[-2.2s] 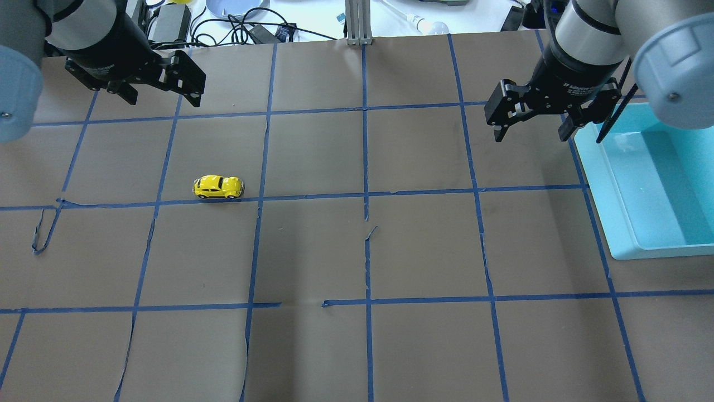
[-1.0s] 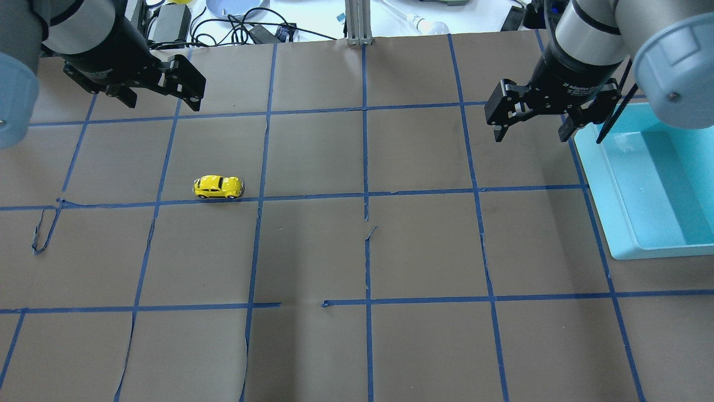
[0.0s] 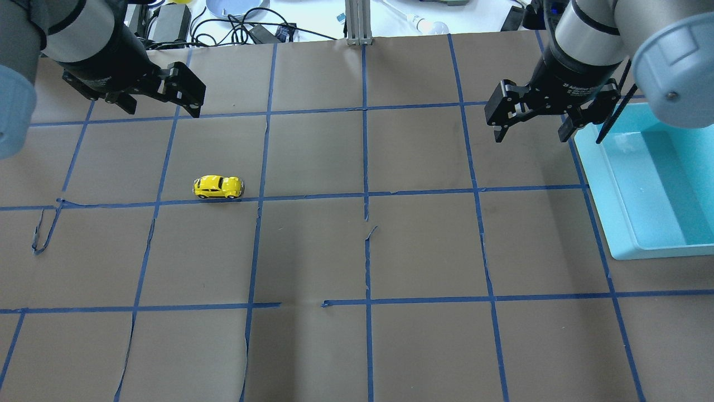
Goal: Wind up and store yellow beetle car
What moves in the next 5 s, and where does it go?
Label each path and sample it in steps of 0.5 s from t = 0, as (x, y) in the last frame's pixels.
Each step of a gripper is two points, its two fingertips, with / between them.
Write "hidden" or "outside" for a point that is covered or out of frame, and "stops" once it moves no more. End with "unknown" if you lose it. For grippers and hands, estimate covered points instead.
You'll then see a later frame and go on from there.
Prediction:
robot's left gripper: (137, 109)/(196, 111) (141, 115)/(199, 117) (141, 116)/(199, 118) (142, 120)/(200, 122) (161, 124)/(214, 131) (177, 121)/(213, 148) (177, 124)/(190, 161) (193, 130)/(184, 168) (204, 148)/(192, 182) (209, 161)/(202, 191) (213, 169)/(208, 196)

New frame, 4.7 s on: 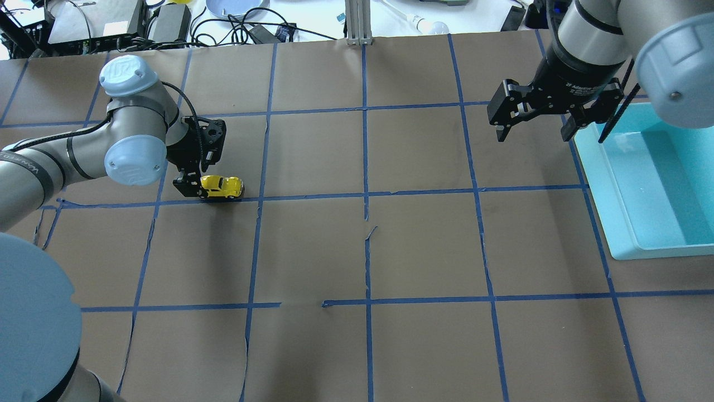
yellow toy beetle car: (219, 188) (219, 188) (219, 187) (214, 187) (205, 187) (193, 188) (179, 189) (173, 190) (187, 191) (263, 191) (410, 191)
robot's left gripper: (210, 164)/(204, 193) (214, 172)/(209, 196) (215, 176)/(211, 192) (213, 176)/(210, 192) (204, 177)/(201, 194) (190, 179)/(186, 195) (176, 182)/(172, 198) (167, 183)/(163, 200) (165, 173)/(157, 206) stops

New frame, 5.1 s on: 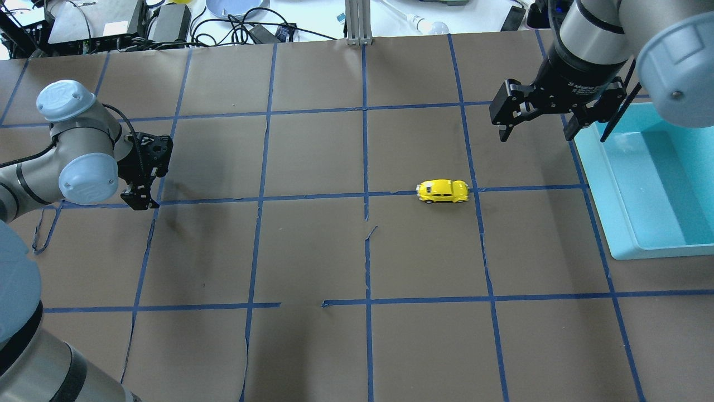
yellow toy beetle car: (442, 191) (495, 191) (544, 191) (544, 191) (544, 191) (544, 191) (544, 191) (547, 184) (549, 159) (607, 146) (664, 134)
robot's left gripper: (164, 173)/(157, 206) (164, 172)/(156, 205) (163, 171)/(157, 204) (158, 158)/(168, 188) (181, 133)/(209, 155) (171, 103)/(213, 118) (143, 97)/(197, 104) (141, 76)/(197, 82) (136, 74)/(193, 80) stops
robot's right gripper: (504, 136)/(563, 135) (510, 139)/(566, 131) (525, 147)/(561, 121) (534, 168)/(551, 131) (548, 194)/(557, 158) (544, 203)/(548, 168) (538, 204)/(542, 173) (540, 193)/(542, 176) (542, 168)/(543, 150) (616, 128)/(614, 108) (674, 144)/(667, 125)

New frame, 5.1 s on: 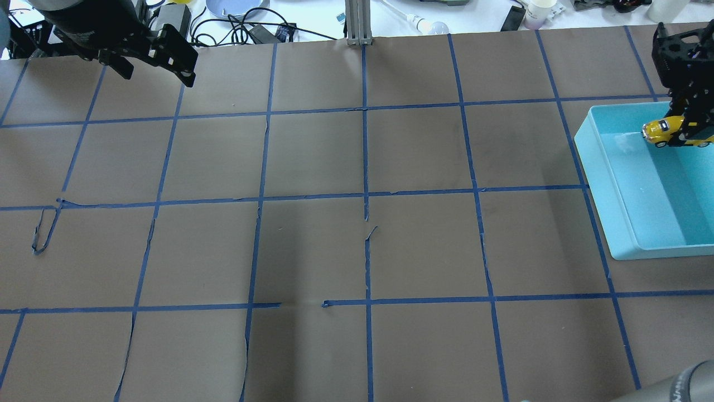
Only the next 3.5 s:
yellow toy beetle car: (676, 132) (663, 169) (654, 179) (644, 187) stops
robot's right gripper: (673, 149)/(666, 130) (660, 179)/(654, 161) (649, 189)/(644, 171) (670, 172)/(662, 137) (677, 160)/(695, 127) (620, 140)/(673, 130) (554, 131)/(614, 131) (523, 134)/(585, 137)

